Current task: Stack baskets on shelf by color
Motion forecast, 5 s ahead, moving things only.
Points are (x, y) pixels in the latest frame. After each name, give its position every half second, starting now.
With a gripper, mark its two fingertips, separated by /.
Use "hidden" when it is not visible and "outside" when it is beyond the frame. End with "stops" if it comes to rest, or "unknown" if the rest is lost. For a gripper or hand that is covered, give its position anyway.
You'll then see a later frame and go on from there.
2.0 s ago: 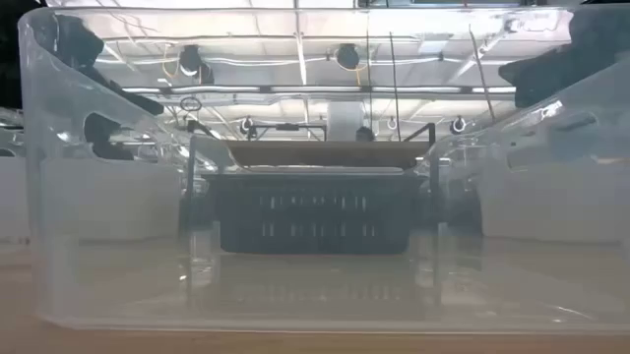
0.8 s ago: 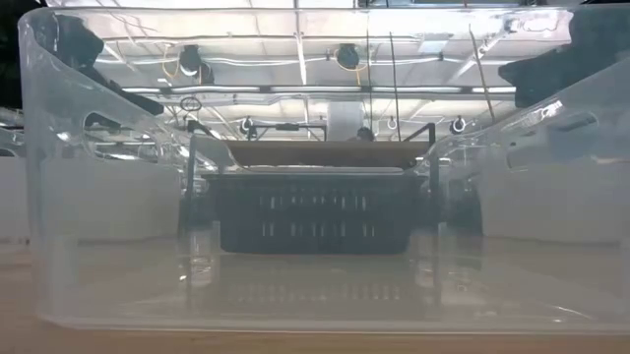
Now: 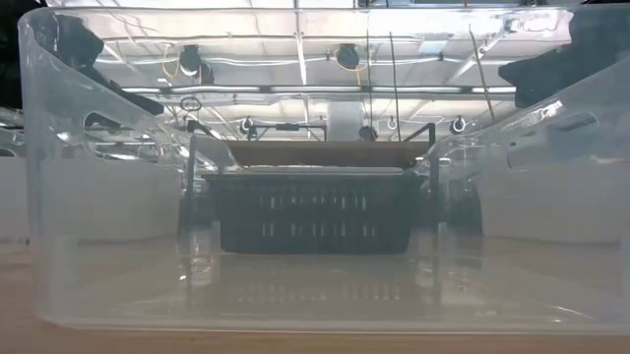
robot's left gripper: (163, 109)/(160, 107) (163, 109)/(160, 107) (163, 109)/(160, 107) (163, 109)/(160, 107) (167, 81)/(165, 78) (165, 117)/(164, 112) (168, 129)/(166, 126) (166, 148)/(165, 146) (173, 132)/(172, 130) (175, 125)/(174, 122) (176, 119)/(176, 117)
robot's right gripper: (512, 89)/(507, 90) (512, 89)/(507, 90) (512, 89)/(507, 90) (512, 90)/(507, 89) (511, 67)/(507, 67) (507, 17)/(505, 22) (506, 27)/(506, 32) (500, 35)/(501, 38) (496, 42)/(497, 44) stops

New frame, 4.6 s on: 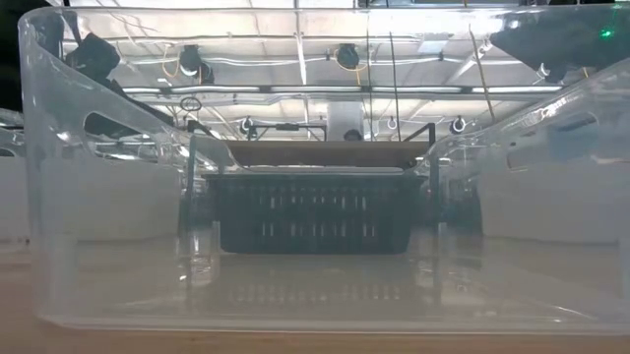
robot's left gripper: (175, 125)/(174, 122) (177, 117)/(177, 116) (176, 124)/(177, 122) (180, 93)/(182, 88) (181, 73)/(180, 64) (180, 74)/(178, 66) (179, 74)/(179, 67) (175, 60)/(176, 54) (163, 36)/(166, 32) (162, 38)/(165, 34) (167, 55)/(171, 52)
robot's right gripper: (496, 43)/(497, 45) (494, 46)/(495, 48) (498, 56)/(500, 57) (523, 98)/(527, 99) (510, 102)/(514, 103) (517, 96)/(521, 97) (520, 90)/(524, 92) (520, 90)/(524, 92) (520, 90)/(524, 92) (520, 90)/(524, 92) (514, 83)/(518, 85)

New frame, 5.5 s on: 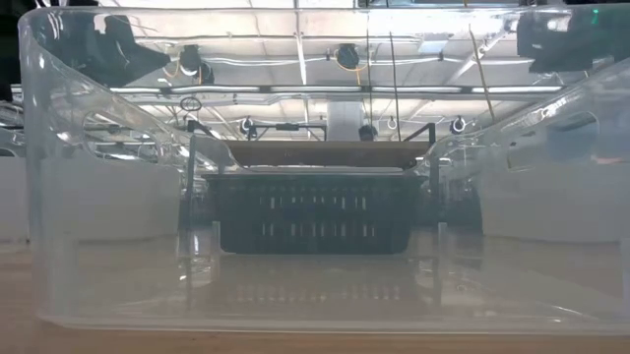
robot's left gripper: (166, 60)/(170, 57) (166, 59)/(170, 56) (173, 81)/(177, 78) (172, 77)/(176, 73) (173, 79)/(176, 76) (173, 81)/(177, 77) (172, 76)/(176, 73) (171, 73)/(175, 70) (170, 72)/(174, 69) (169, 69)/(173, 66) (168, 74)/(172, 71)
robot's right gripper: (537, 64)/(542, 65) (458, 88)/(461, 88) (460, 101)/(463, 101) (455, 103)/(462, 102) (492, 152)/(507, 148) (506, 187)/(523, 183) (527, 214)/(540, 211) (516, 193)/(517, 193) (508, 141)/(508, 141) (470, 97)/(470, 98) (429, 51)/(429, 51)

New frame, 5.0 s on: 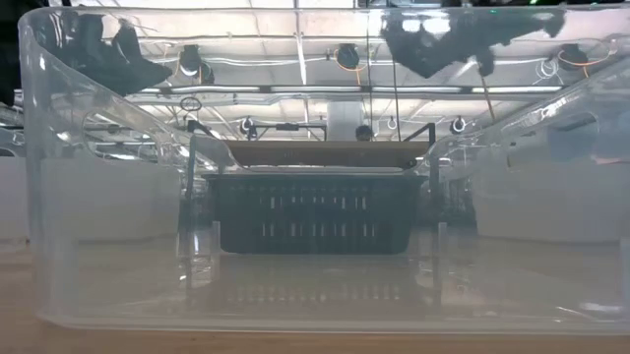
black slotted plastic basket: (419, 44) (403, 43) (386, 41) (369, 79) (379, 120) (379, 125) (379, 125) (378, 125) (381, 125) (389, 125) (389, 125)
robot's left gripper: (168, 74)/(172, 71) (167, 75)/(172, 71) (167, 74)/(171, 71) (169, 80)/(173, 77) (170, 86)/(175, 82) (170, 85)/(174, 82) (168, 79)/(173, 77) (170, 85)/(175, 83) stops
robot's right gripper: (429, 51)/(429, 51) (409, 43)/(409, 43) (388, 49)/(388, 49) (393, 90)/(393, 90) (400, 121)/(402, 122) (390, 83)/(400, 88) (382, 87)/(381, 85) (380, 117)/(377, 116) (374, 113)/(374, 113) (378, 110)/(378, 111) (385, 47)/(371, 45)

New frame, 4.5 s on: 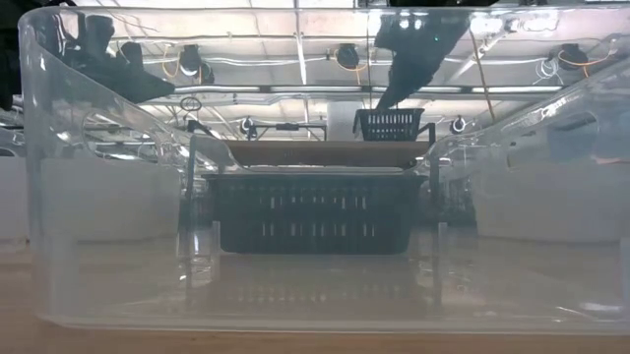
black slotted plastic basket: (315, 212) (315, 212) (315, 212) (315, 201) (315, 156) hidden hidden hidden (380, 45) (379, 93) (385, 97)
robot's left gripper: (171, 89)/(175, 86) (170, 87)/(175, 84) (171, 90)/(175, 87) (171, 92)/(176, 90) (171, 92)/(176, 89) (171, 92)/(176, 90) (172, 95)/(176, 92) (172, 105)/(177, 103) stops
robot's right gripper: (378, 110)/(378, 111) (385, 47)/(371, 45) (410, 170)/(382, 157) (406, 233)/(385, 223) (380, 171)/(380, 170) (321, 6)/(321, 6) outside outside (378, 47)/(378, 47) (382, 96)/(382, 96) (391, 97)/(391, 97)

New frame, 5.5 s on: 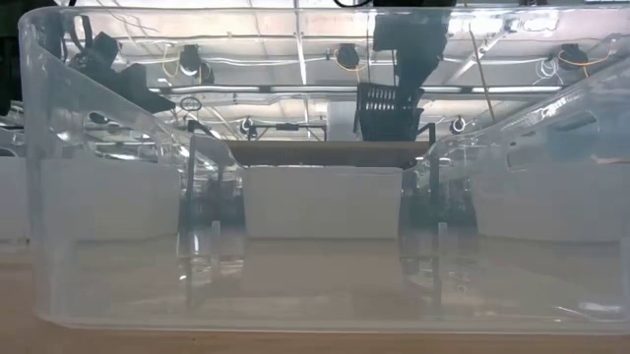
black slotted plastic basket: (387, 105) (386, 121) stops
gray slotted plastic basket: hidden hidden hidden hidden hidden hidden hidden hidden hidden (200, 71) (271, 55)
robot's left gripper: (171, 106)/(176, 105) (172, 98)/(177, 96) (148, 149)/(153, 149) (131, 191)/(138, 192) (96, 184)/(105, 186) (95, 195)/(119, 198) (104, 195)/(122, 196) (106, 208)/(124, 210) (121, 195)/(122, 195) (181, 77)/(181, 77) (265, 50)/(265, 50)
robot's right gripper: (399, 109)/(399, 109) (390, 89)/(390, 90) (392, 33)/(393, 38) (411, 47)/(410, 52) (412, 44)/(412, 50) (415, 47)/(415, 53) (416, 49)/(415, 54) (416, 49)/(416, 55) (418, 51)/(417, 56) (378, 21)/(376, 27) outside

